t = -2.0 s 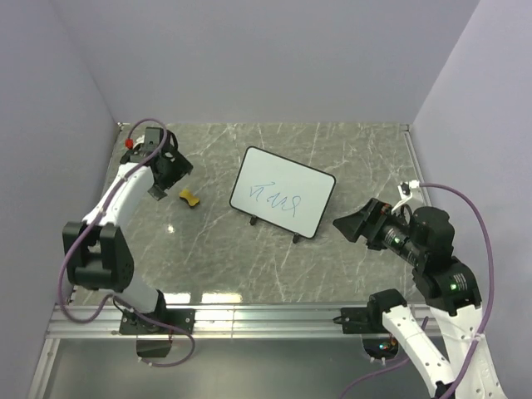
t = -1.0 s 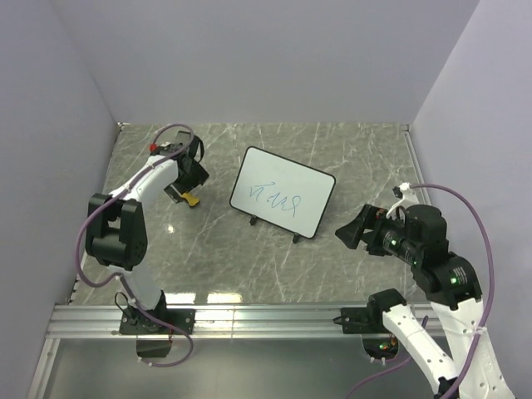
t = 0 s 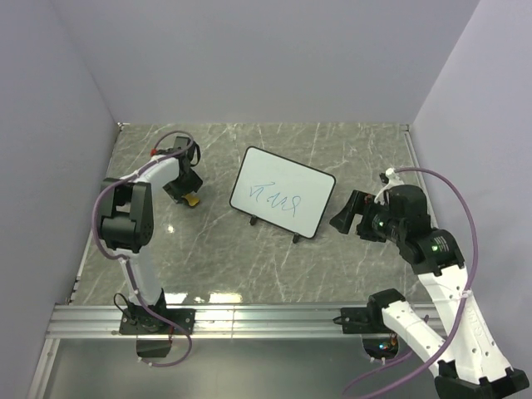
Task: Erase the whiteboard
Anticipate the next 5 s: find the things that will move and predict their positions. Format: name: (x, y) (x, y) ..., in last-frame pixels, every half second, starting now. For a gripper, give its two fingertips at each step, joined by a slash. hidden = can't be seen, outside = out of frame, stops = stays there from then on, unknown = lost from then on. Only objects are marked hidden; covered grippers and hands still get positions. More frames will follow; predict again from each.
small black-framed whiteboard: (282, 192) (282, 192) (282, 192) (282, 192) (282, 192) (282, 195) (281, 203) stops
yellow bone-shaped eraser: (190, 198) (190, 198) (215, 191) (263, 199) (272, 215) (282, 223) (280, 228) (282, 227) (287, 224) (272, 224) (270, 224)
robot's left gripper: (181, 202)/(194, 191) (188, 199)/(192, 196) (214, 183)/(218, 180) (266, 198)/(271, 197) (269, 212)/(274, 212) (283, 218)/(288, 218) (279, 225)/(284, 226) (283, 223)/(288, 224) (288, 220)/(293, 220) (271, 224)/(275, 224) (269, 224)/(273, 223)
robot's right gripper: (332, 220)/(356, 226) (330, 217)/(354, 224) (322, 183)/(346, 191) (317, 160)/(340, 165) (305, 154)/(322, 160) (293, 179)/(307, 183) (298, 205)/(304, 206) (295, 206)/(296, 207) stops

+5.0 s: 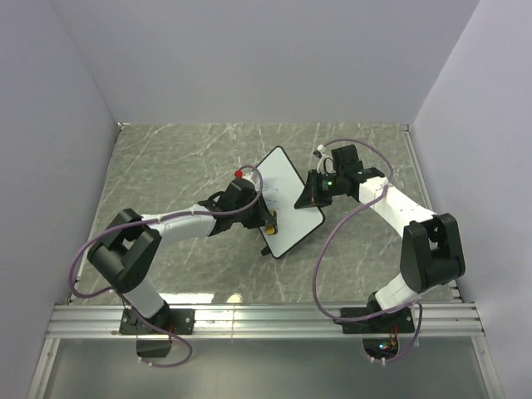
yellow bone-shaped eraser: (271, 224) (252, 223) (260, 232) (265, 236) (276, 233) (277, 231) (277, 222) (284, 209) (261, 200) (279, 193) (266, 202)
robot's left gripper: (270, 224)/(274, 223) (252, 222)/(257, 220) (261, 231)/(266, 231) (268, 235)/(272, 235) (276, 234)/(281, 234) (281, 231)/(285, 231) (275, 226)/(279, 225) (286, 206)/(290, 205) (259, 199)/(262, 198) (281, 193)/(285, 192) (283, 199)/(286, 199)

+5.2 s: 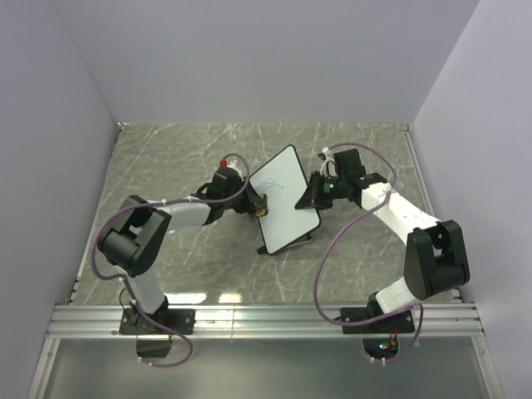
small black-framed whiteboard: (283, 200) (284, 200) (284, 203) (285, 204) (285, 204) (285, 205) (284, 206) (285, 211) (288, 217) stops
yellow bone-shaped eraser: (261, 206) (265, 202) (282, 184) (251, 195) (277, 179) (269, 180) (246, 182) (224, 191) (199, 205) (201, 213) (208, 222)
robot's left gripper: (262, 206)/(266, 205) (266, 199)/(270, 198) (283, 183)/(287, 182) (252, 194)/(255, 193) (289, 173)/(293, 173) (267, 181)/(271, 180) (252, 186)/(255, 185) (206, 175)/(210, 173) (197, 204)/(202, 202) (199, 213)/(203, 211) (191, 225)/(216, 216)
robot's right gripper: (296, 208)/(297, 208) (297, 209)/(297, 209) (298, 212)/(298, 212) (297, 214)/(297, 214) (297, 215)/(297, 215) (296, 215)/(297, 215) (296, 215)/(296, 215) (298, 225)/(298, 225) (291, 230)/(308, 235) (306, 204)/(329, 207) (327, 223)/(353, 225)

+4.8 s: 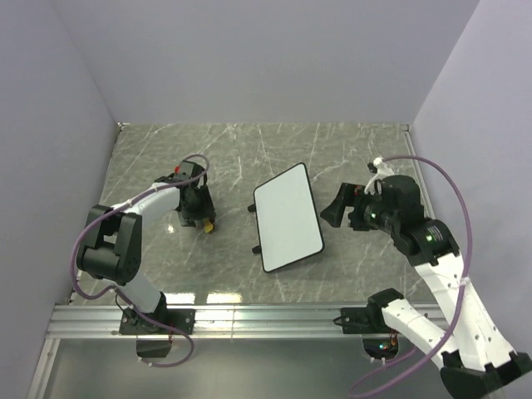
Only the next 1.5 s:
robot's left gripper: (196, 224)/(212, 218) (197, 210)/(224, 202) (243, 186)/(273, 181) (252, 194)/(285, 190)
robot's right gripper: (323, 213)/(348, 215) (328, 228)/(353, 229) (326, 233)/(350, 235) (327, 237)/(351, 239)

